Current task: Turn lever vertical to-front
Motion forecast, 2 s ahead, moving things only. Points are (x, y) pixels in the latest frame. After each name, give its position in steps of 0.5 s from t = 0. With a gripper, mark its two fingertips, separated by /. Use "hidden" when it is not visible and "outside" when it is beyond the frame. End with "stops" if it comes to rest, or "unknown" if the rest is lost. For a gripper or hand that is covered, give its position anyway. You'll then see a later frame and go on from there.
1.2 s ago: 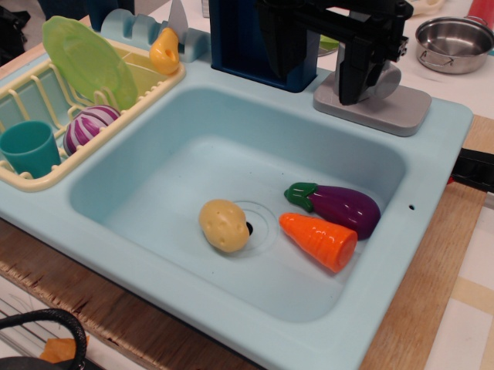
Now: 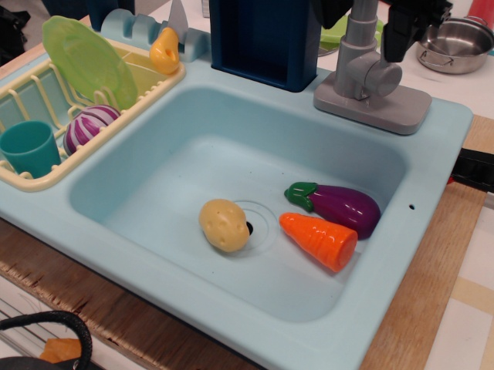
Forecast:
black robot gripper: (326, 27)/(393, 61) (356, 48)/(415, 79) (373, 51)/(415, 76) (372, 56)/(392, 67) (363, 68)/(381, 77)

